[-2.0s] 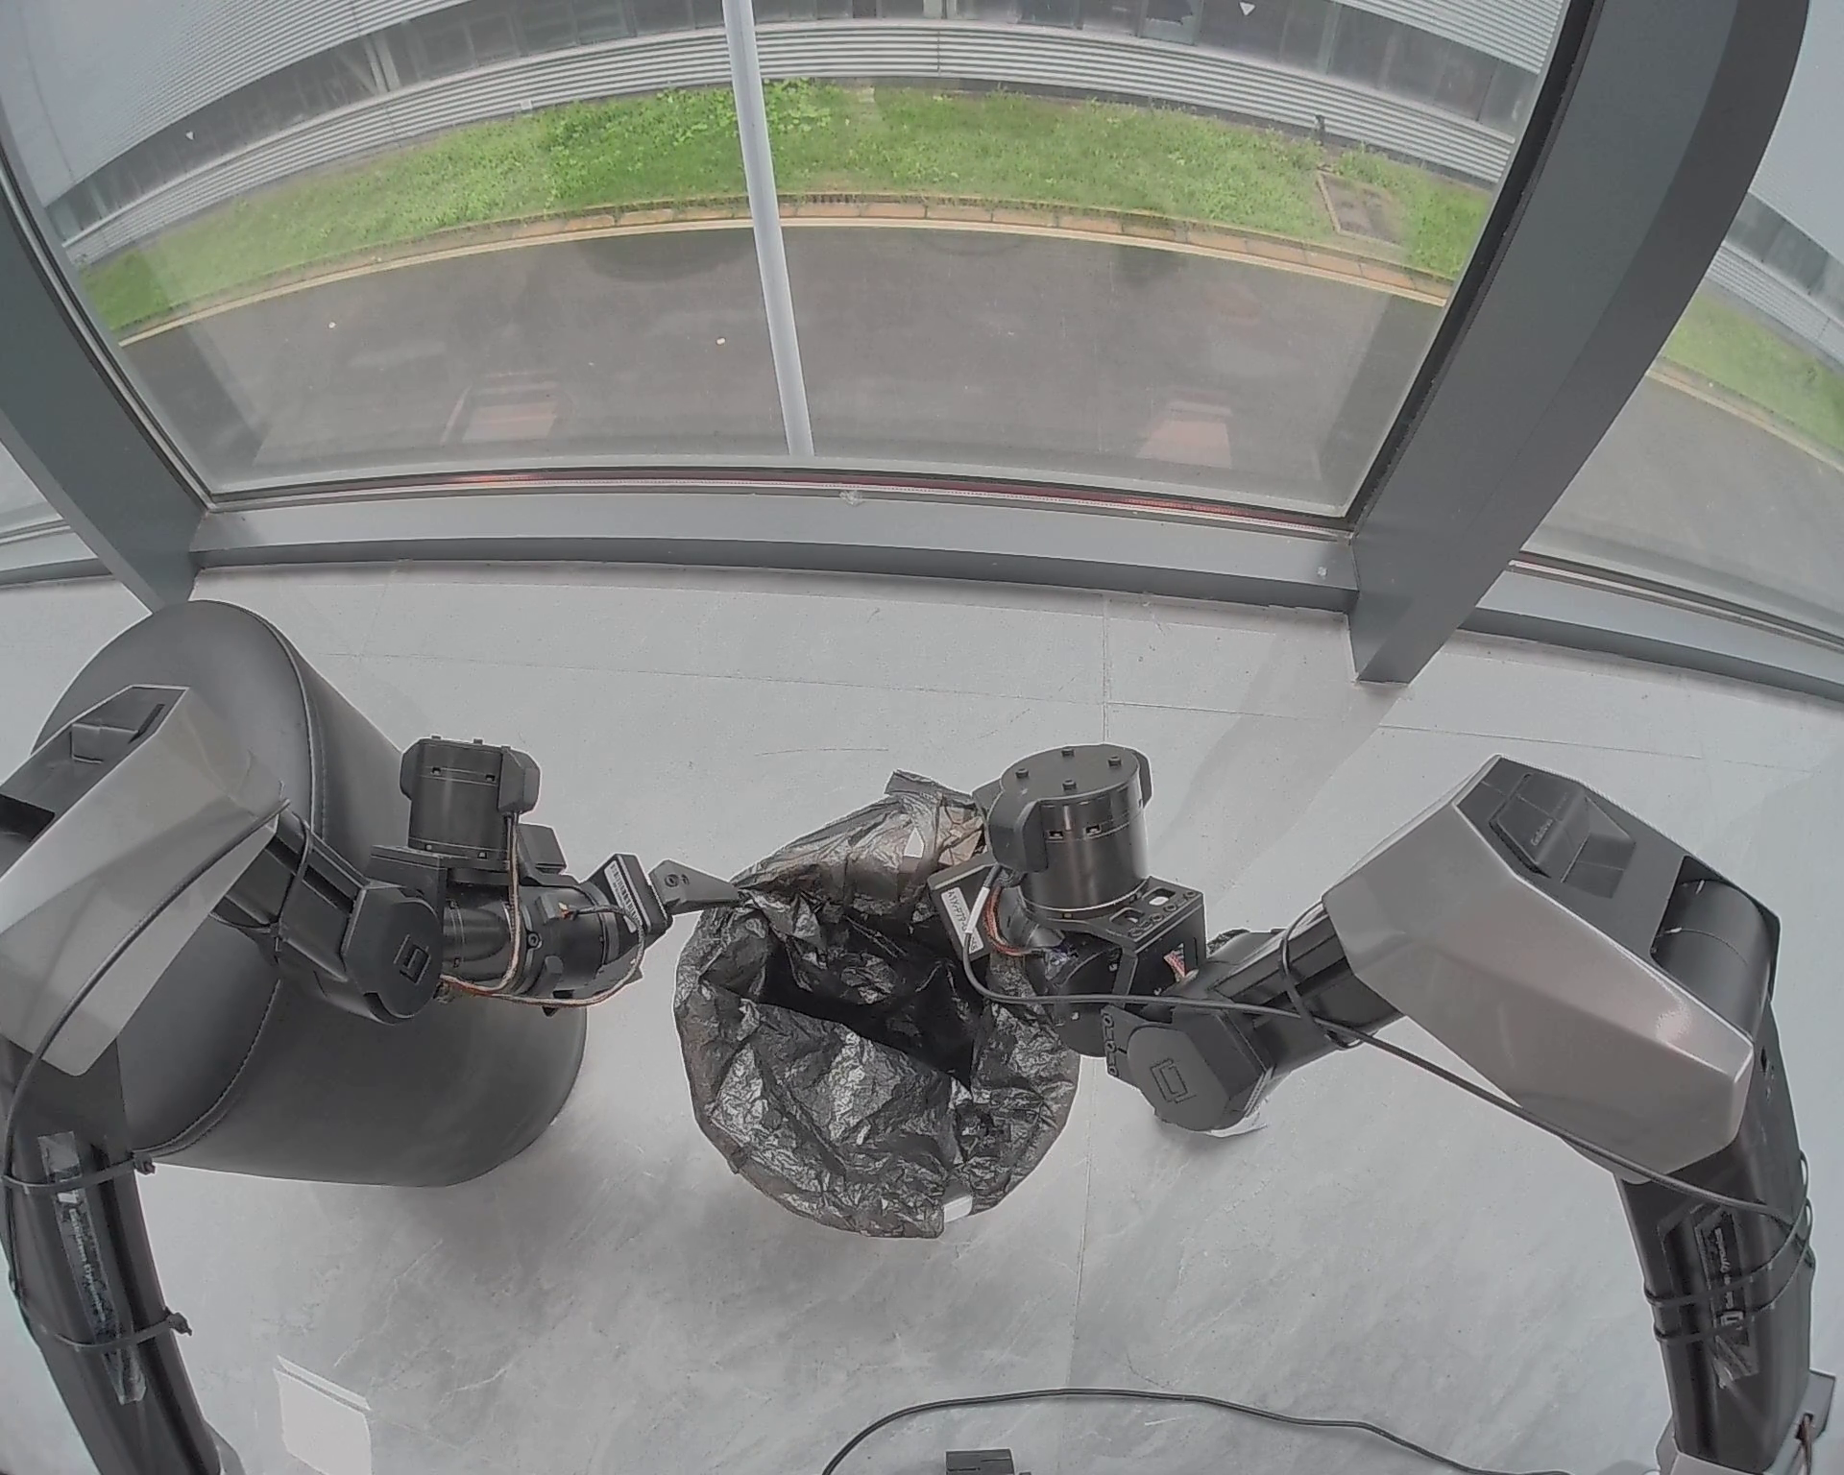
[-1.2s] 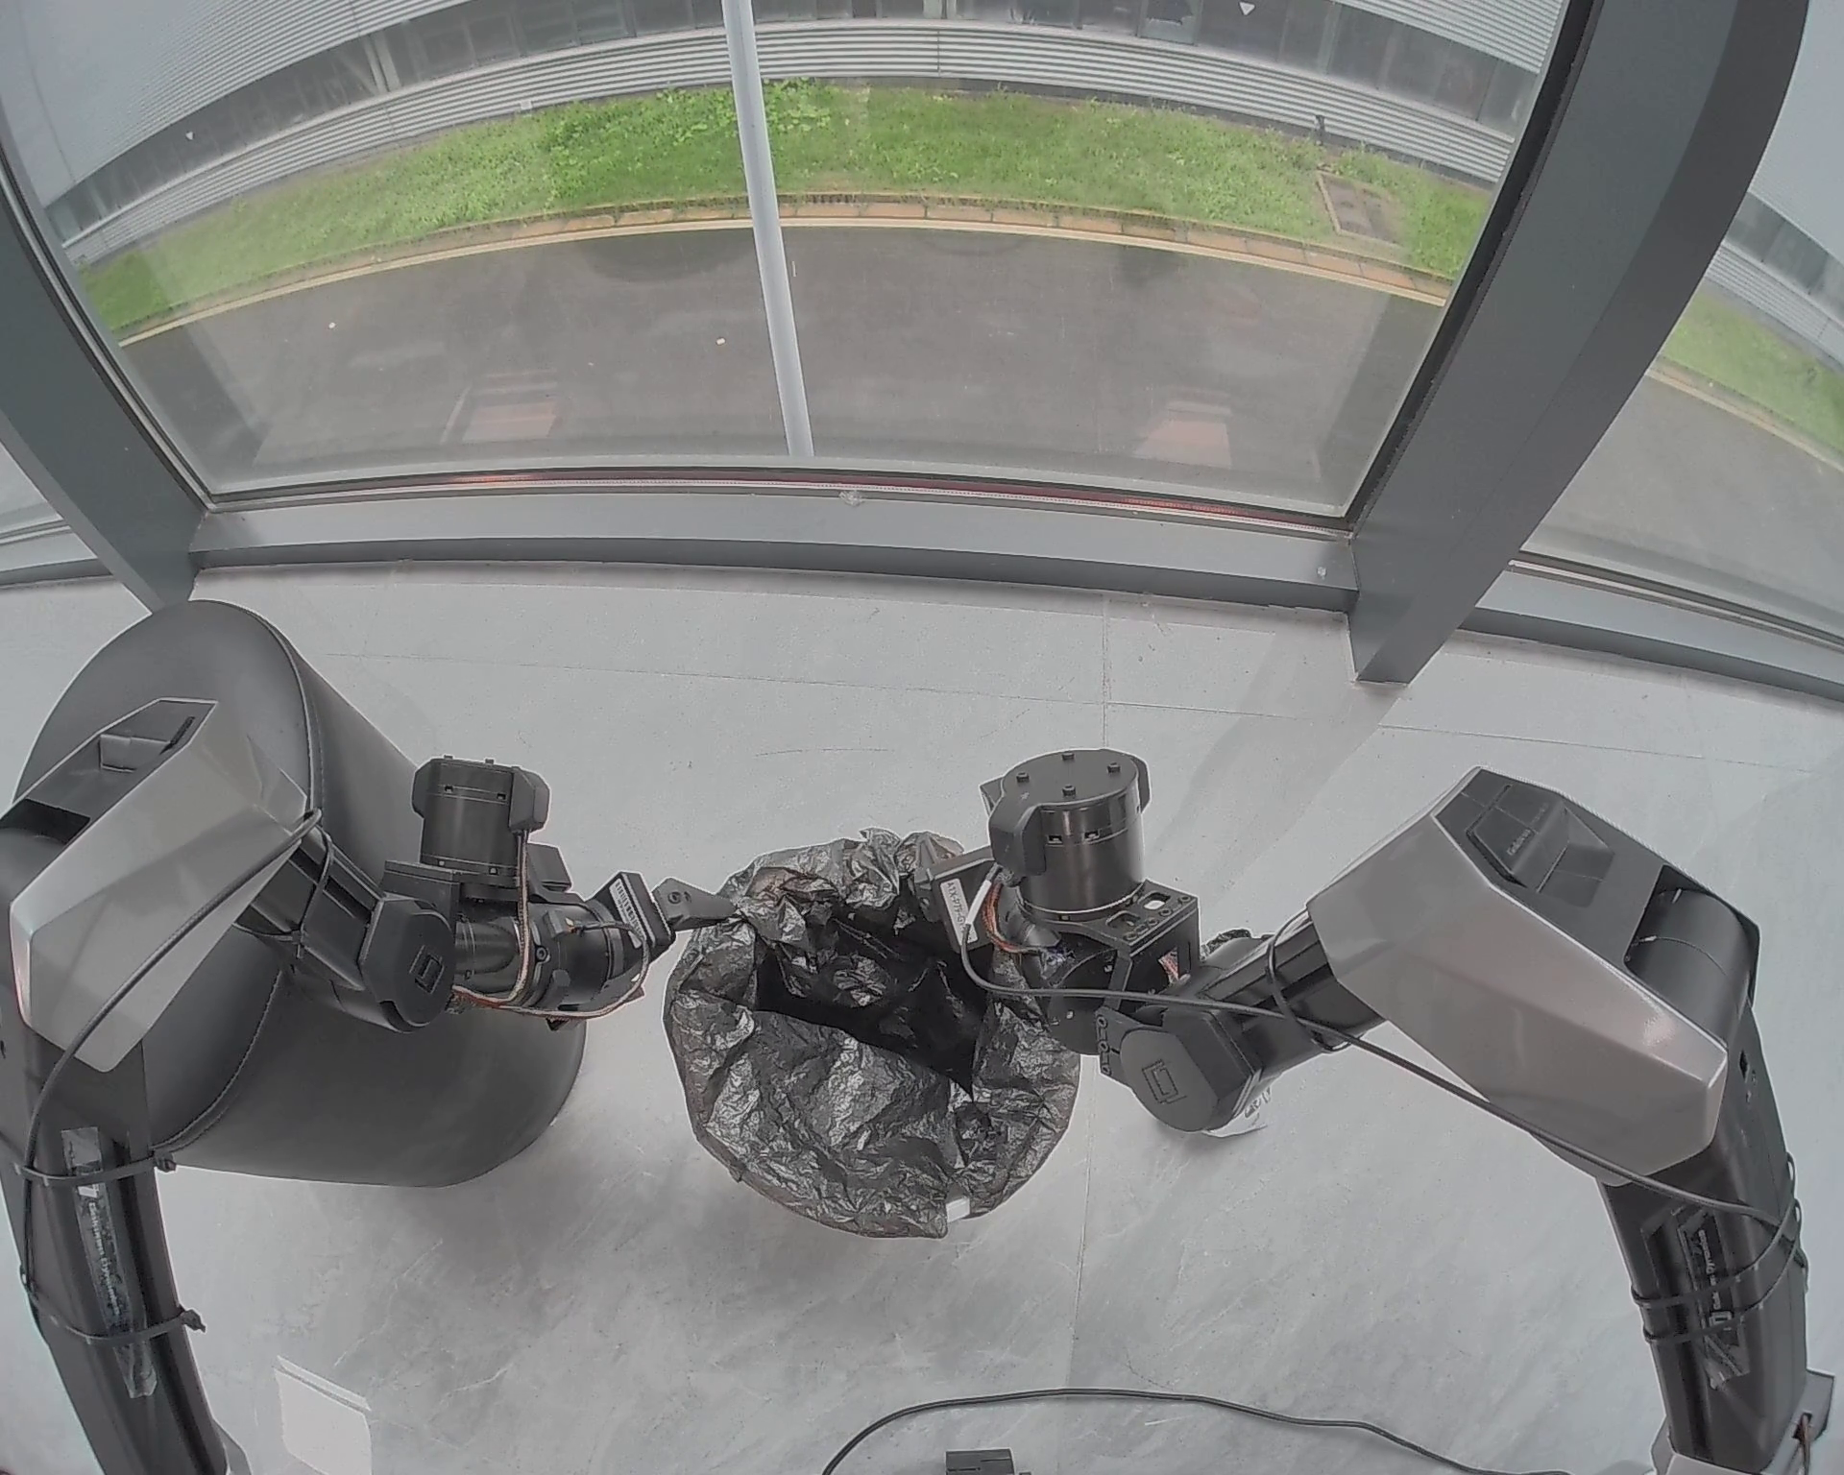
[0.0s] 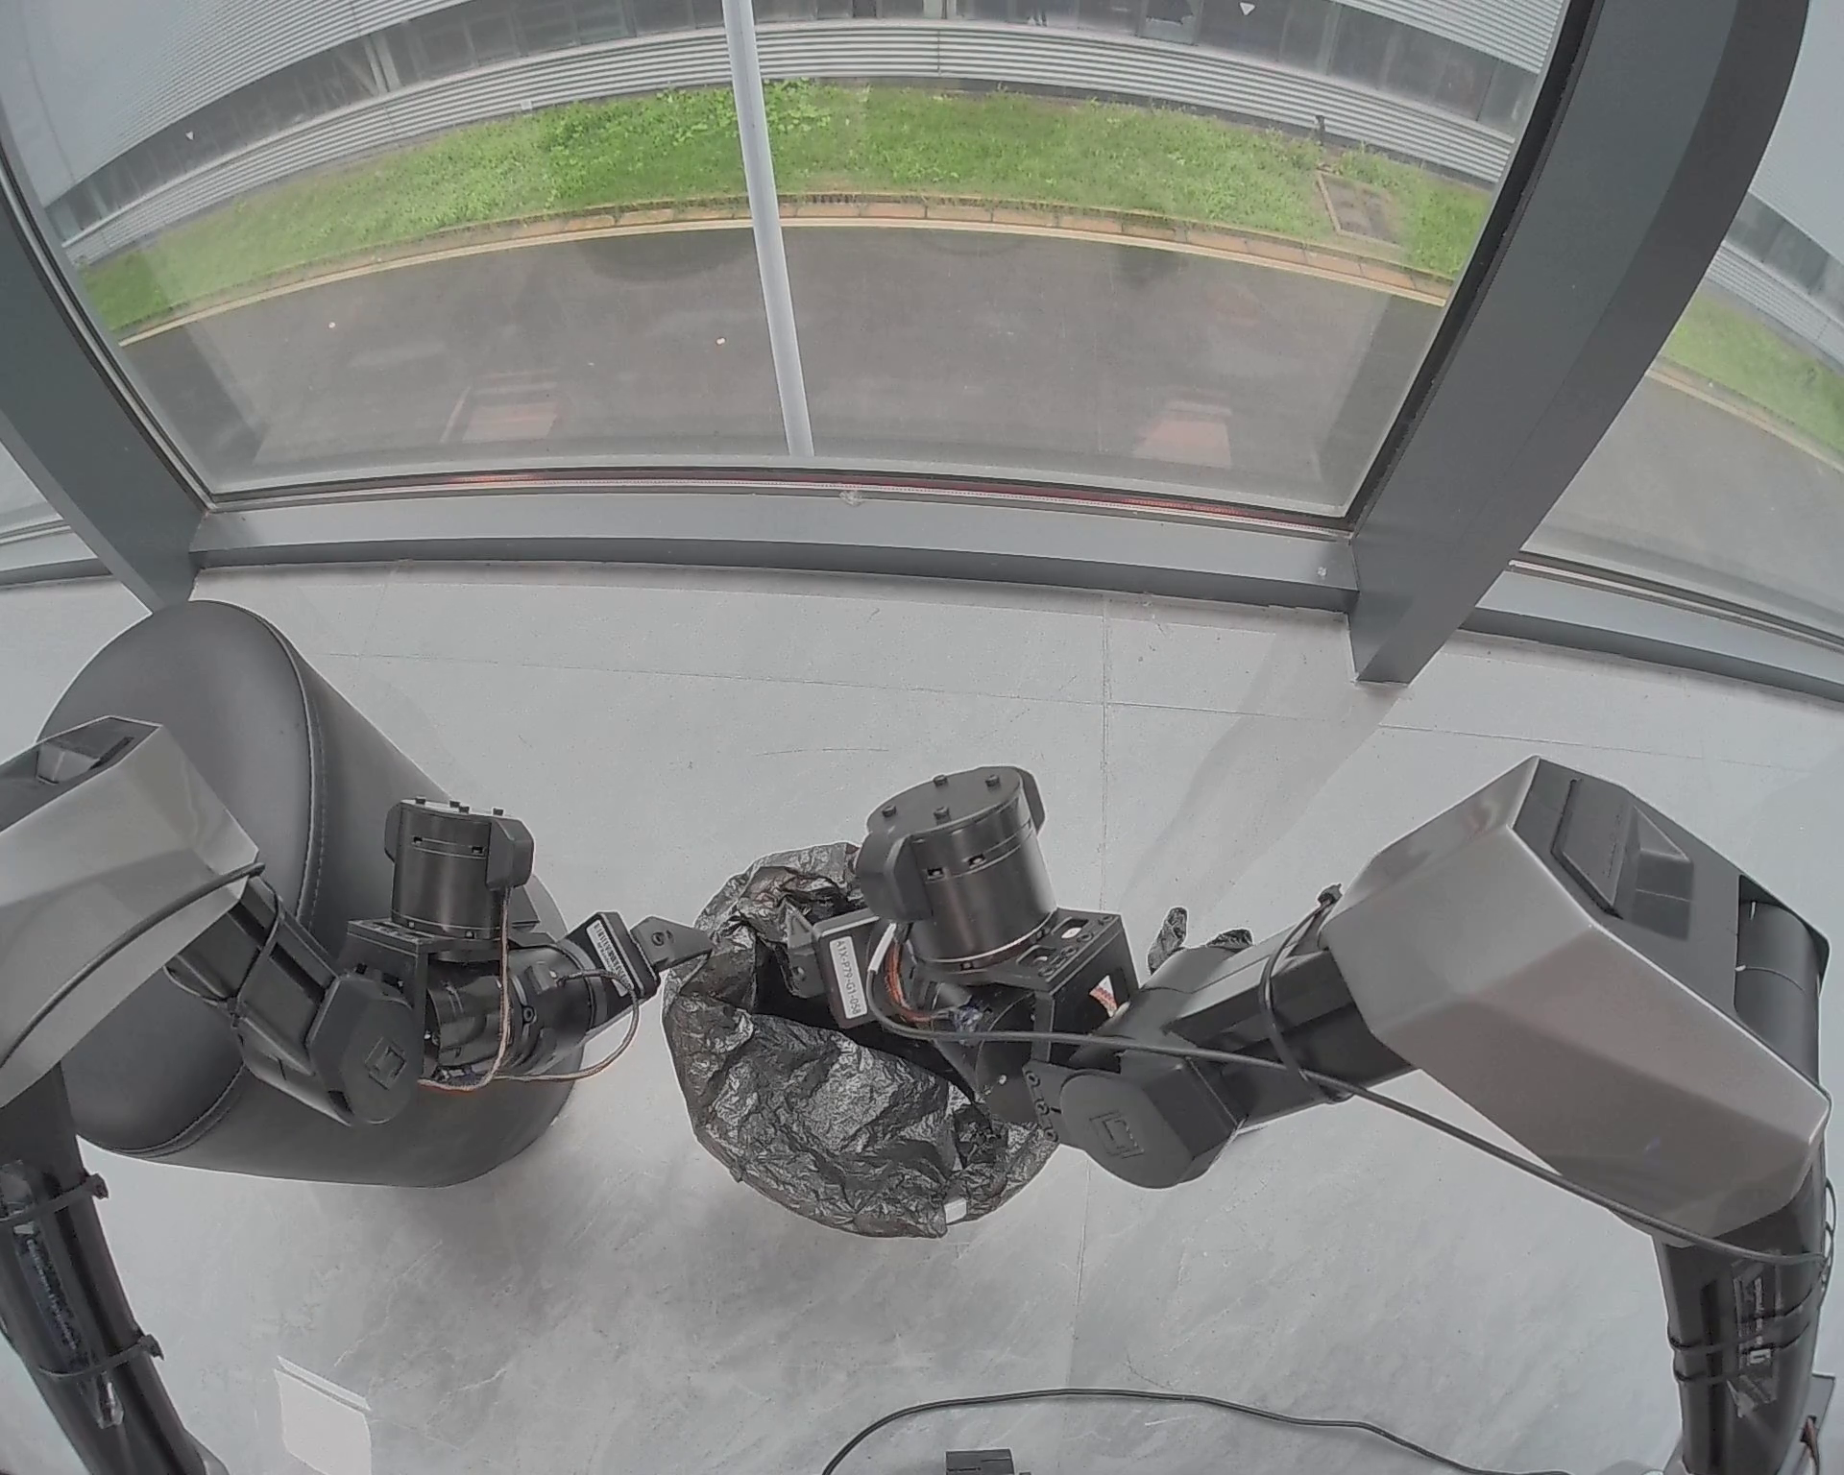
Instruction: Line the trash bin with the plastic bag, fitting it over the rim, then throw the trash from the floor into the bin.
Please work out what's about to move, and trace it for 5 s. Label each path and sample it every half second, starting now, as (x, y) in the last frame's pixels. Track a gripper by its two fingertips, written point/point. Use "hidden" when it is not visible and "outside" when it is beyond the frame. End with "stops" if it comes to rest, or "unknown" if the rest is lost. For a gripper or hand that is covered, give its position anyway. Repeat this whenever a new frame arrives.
robot's left gripper: (608, 1030)/(709, 960) (596, 1035)/(697, 958) (591, 1028)/(692, 950) (592, 1031)/(693, 953) (597, 1037)/(697, 959) (597, 1039)/(697, 961) (596, 1027)/(695, 949) (581, 1000)/(689, 930) (550, 982)/(696, 944) (541, 981)/(672, 942) (518, 978)/(640, 934)
robot's right gripper: (802, 914)/(961, 869) (774, 1036)/(925, 977) (765, 1066)/(905, 1006) (765, 1077)/(899, 1021) (768, 1106)/(898, 1050) (782, 1092)/(913, 1039) (796, 1046)/(942, 1000) (924, 1125)/(1089, 1068) (1236, 1179)/(1381, 1107) (1281, 1032)/(1397, 958) (1185, 977)/(1286, 902)

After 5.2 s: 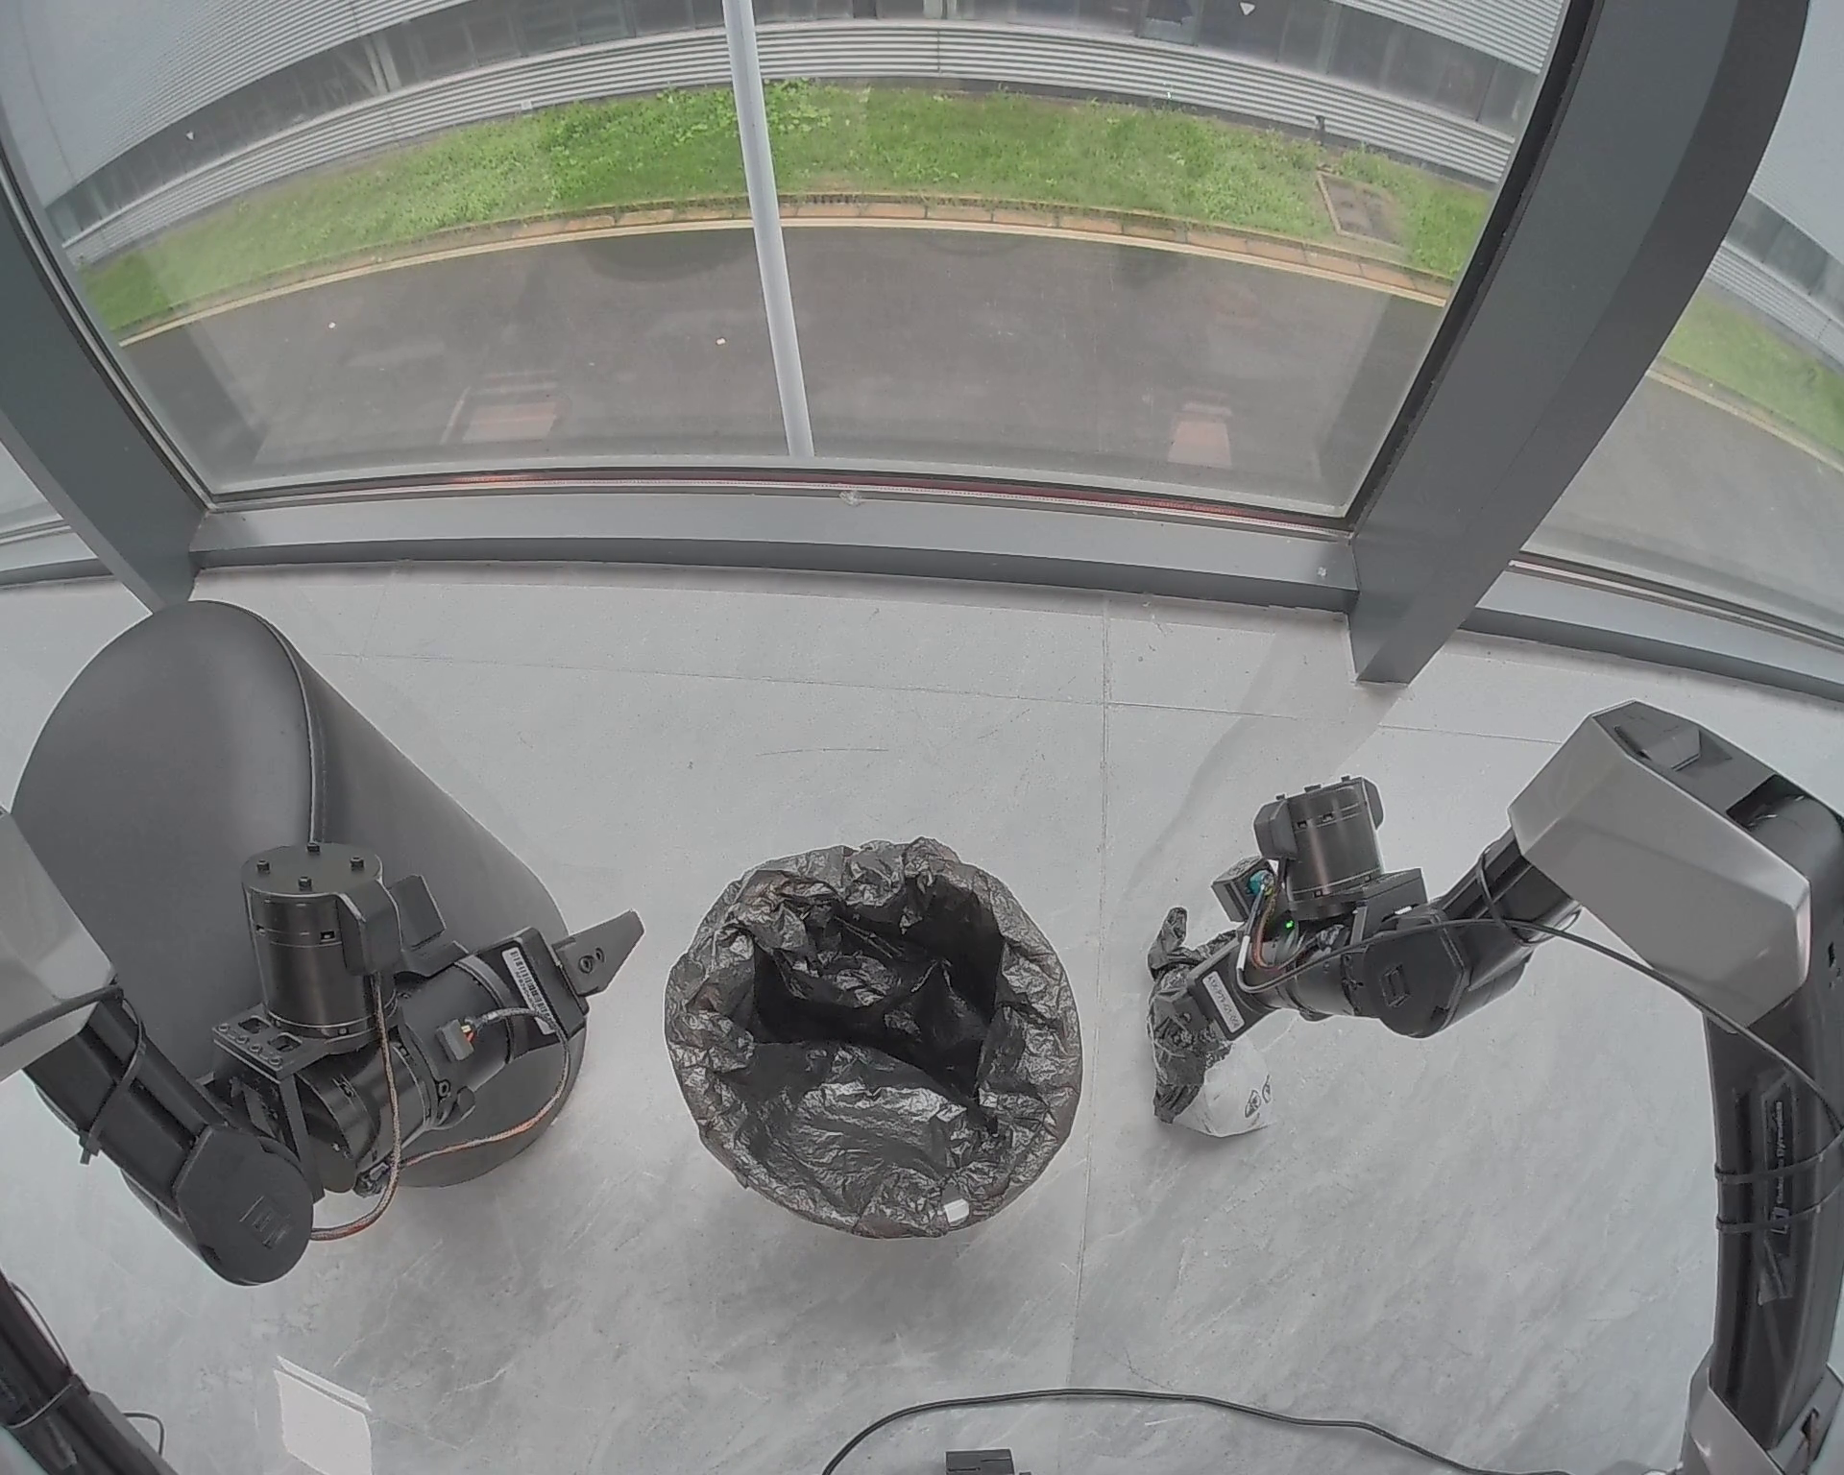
crumpled black and white trash: (1204, 1031) (1204, 1031) (1204, 1032) (1204, 1033) (1207, 1034) (1217, 1018) (1223, 987) (1222, 895) (1227, 804) (1163, 708) (1078, 686)
robot's left gripper: (519, 985)/(641, 940) (530, 1004)/(652, 962) (532, 1007)/(654, 966) (538, 1016)/(659, 975) (540, 1022)/(663, 981) (543, 1021)/(664, 979) (543, 1021)/(663, 979) (506, 941)/(628, 890) (308, 975)/(433, 924) outside/(71, 1078) outside/(77, 1241)
robot's right gripper: (1166, 991)/(1266, 918) (1175, 992)/(1270, 929) (1161, 996)/(1258, 945) (1154, 1006)/(1249, 959) (1151, 1020)/(1245, 973) (1196, 1002)/(1203, 999) (1196, 972)/(1202, 969) (1195, 872)/(1203, 869) (1204, 777)/(1212, 775) (1145, 672)/(1156, 670) (1045, 607)/(1059, 605)

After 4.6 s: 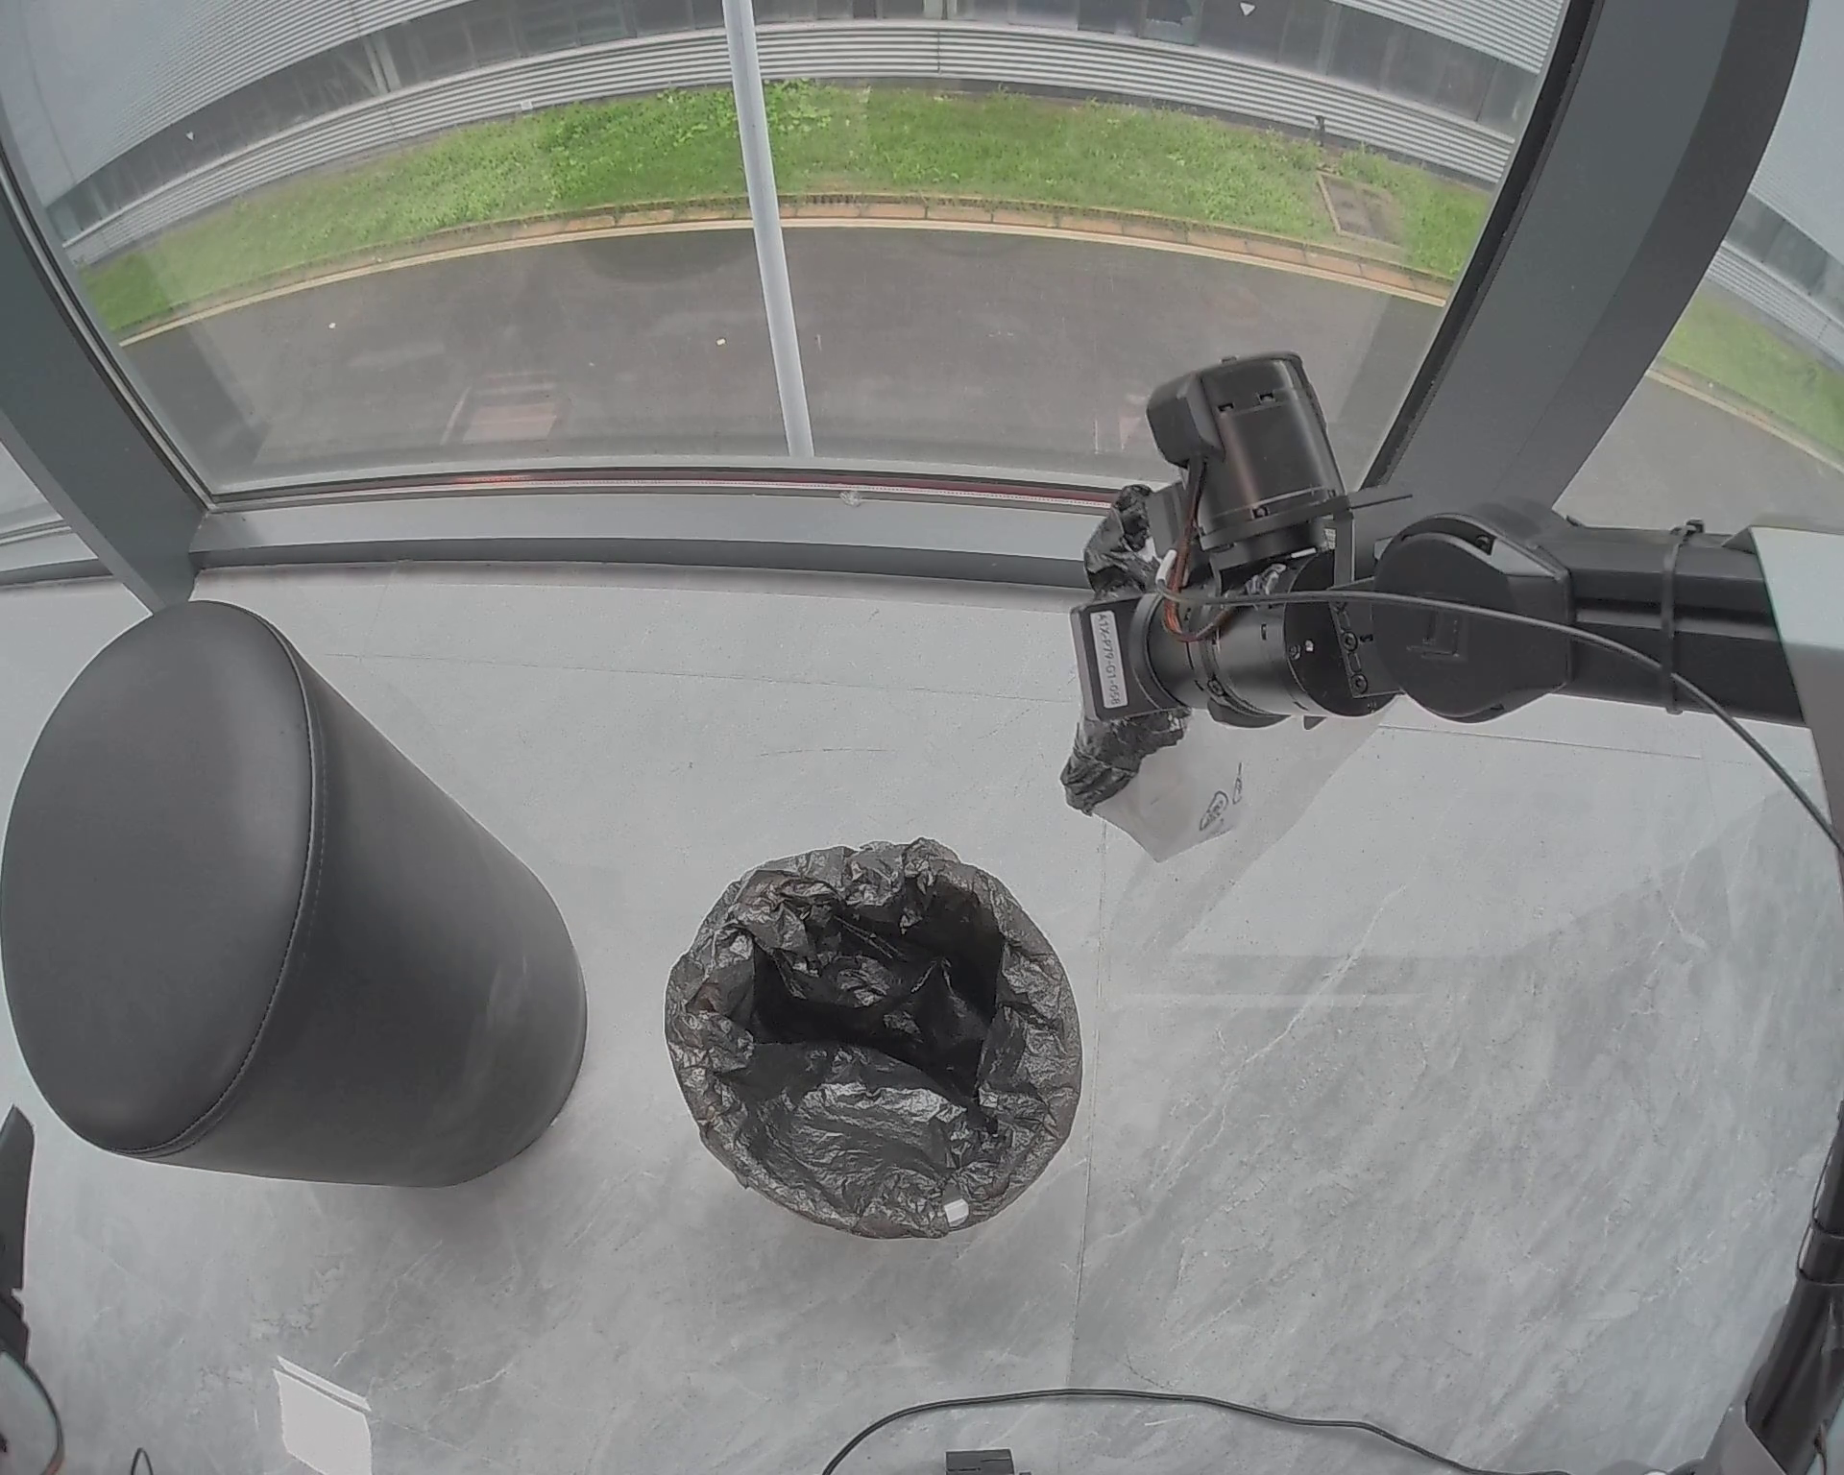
crumpled black and white trash: (1147, 689) (1060, 686) (974, 683) (885, 746) (824, 931) (789, 974) (789, 979) (822, 1021) (862, 1043) (879, 1040) (879, 1043)
robot's left gripper: outside/(37, 1122) (1, 1237)/(90, 1245) (56, 1232)/(177, 1288) (85, 1242)/(202, 1310) (67, 1244)/(178, 1288) (106, 1262)/(241, 1341) stops
robot's right gripper: (1117, 647)/(1128, 645) (1042, 607)/(1055, 604) (945, 643)/(959, 640) (843, 717)/(859, 713) (793, 904)/(807, 899) (757, 960)/(770, 954) (756, 950)/(769, 945) (790, 1027)/(801, 1022) (821, 1028)/(831, 1024) (788, 1039)/(895, 993) (752, 1036)/(909, 974)

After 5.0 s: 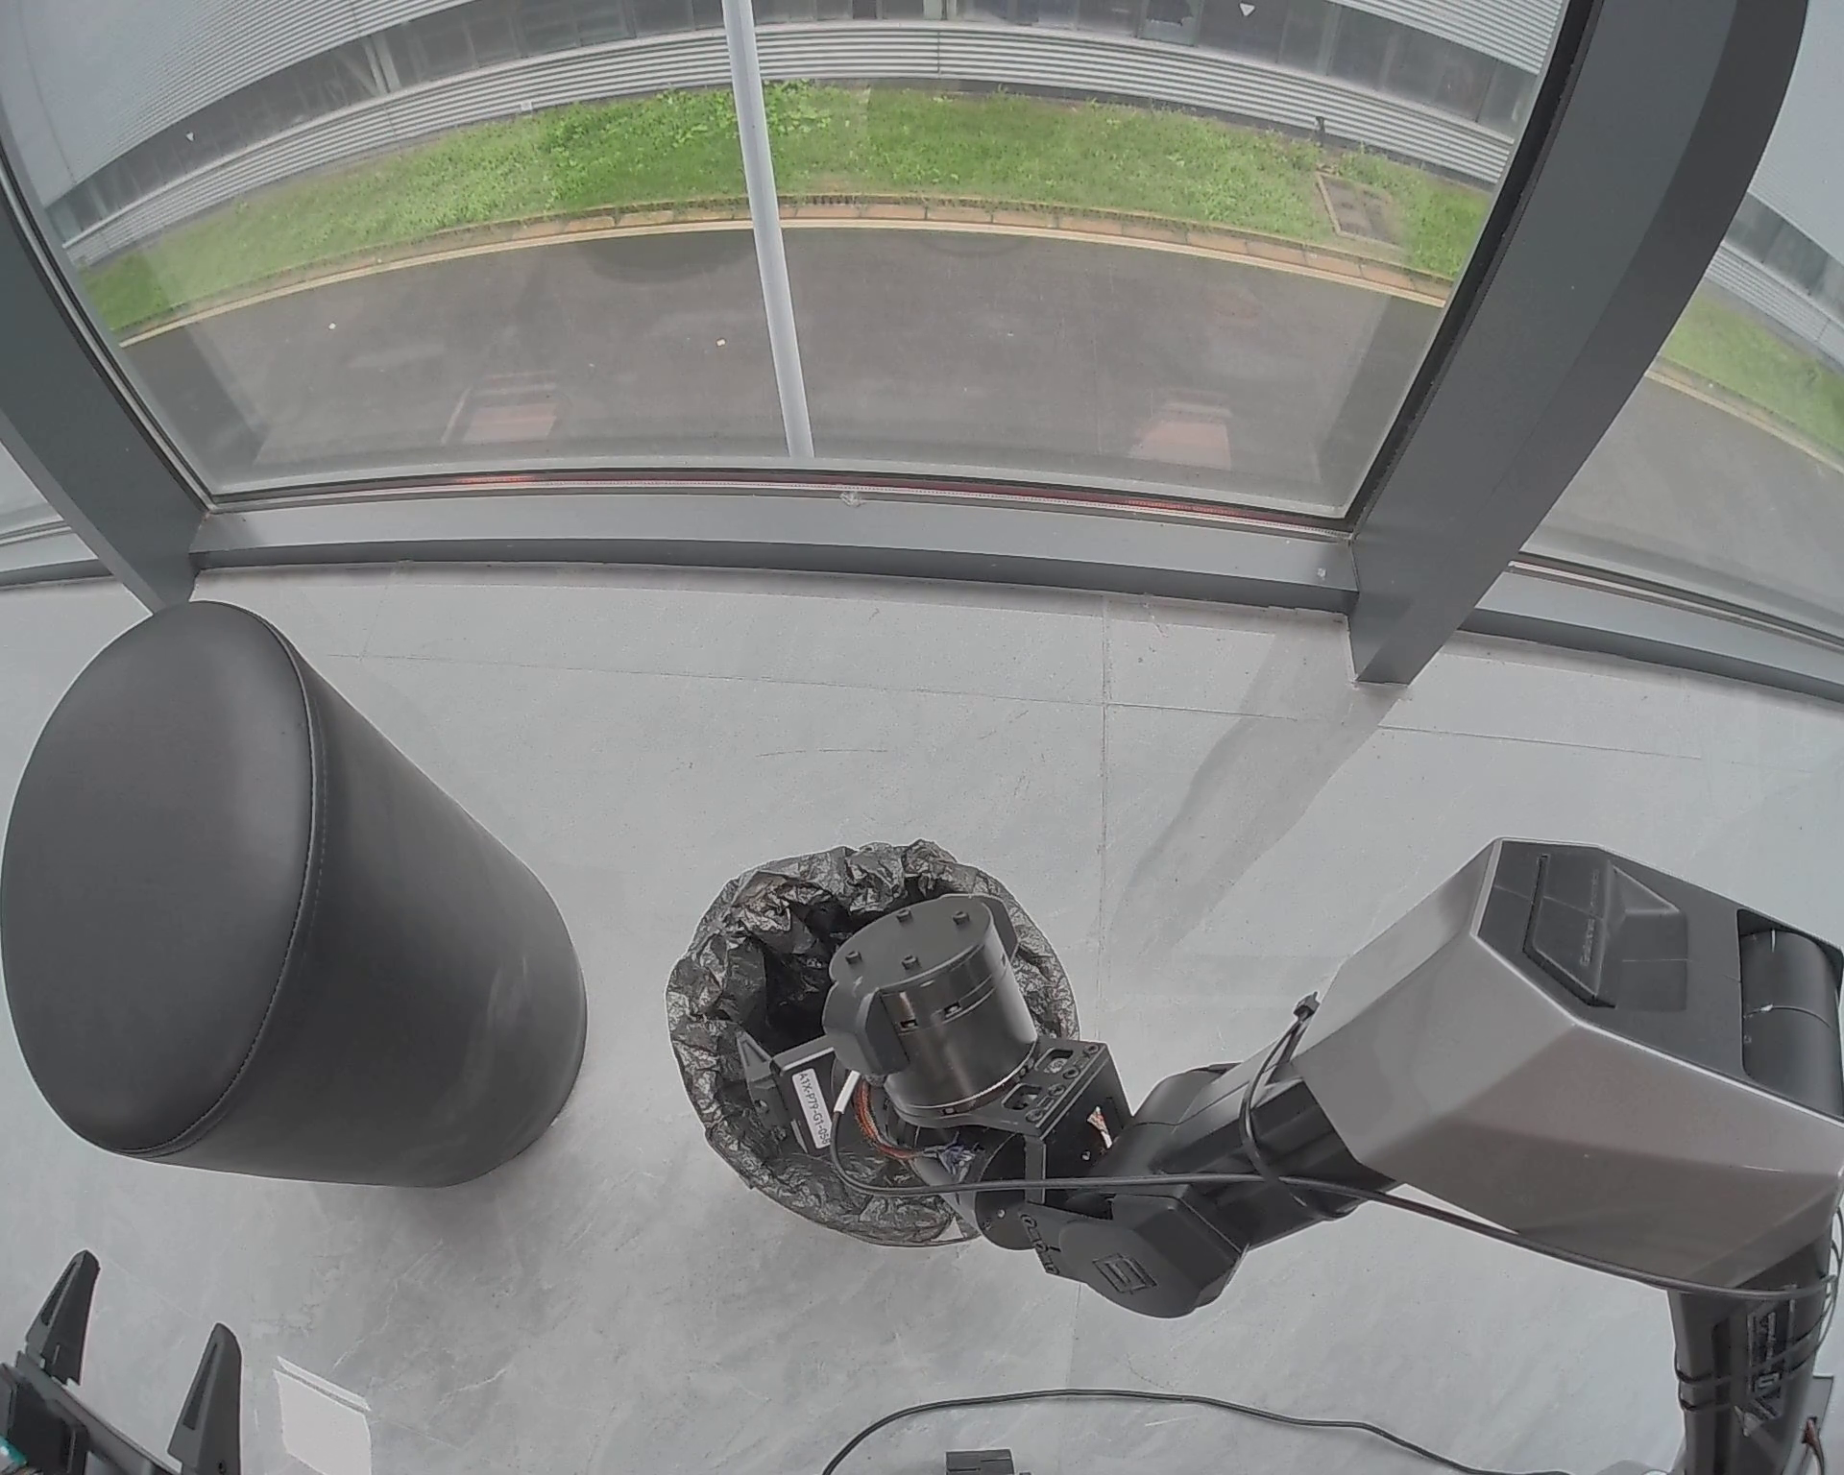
crumpled black and white trash: (879, 1043) (890, 1037) (898, 1042) (910, 1041) stops
robot's right gripper: (752, 1036)/(909, 974) (752, 1049)/(897, 989) (748, 1074)/(880, 1017) (771, 1085)/(895, 1033) (780, 1059)/(908, 1011) (806, 1025)/(955, 971) (1026, 851)/(1195, 802) (1613, 689)/(1734, 692) outside outside (1809, 1170)/outside

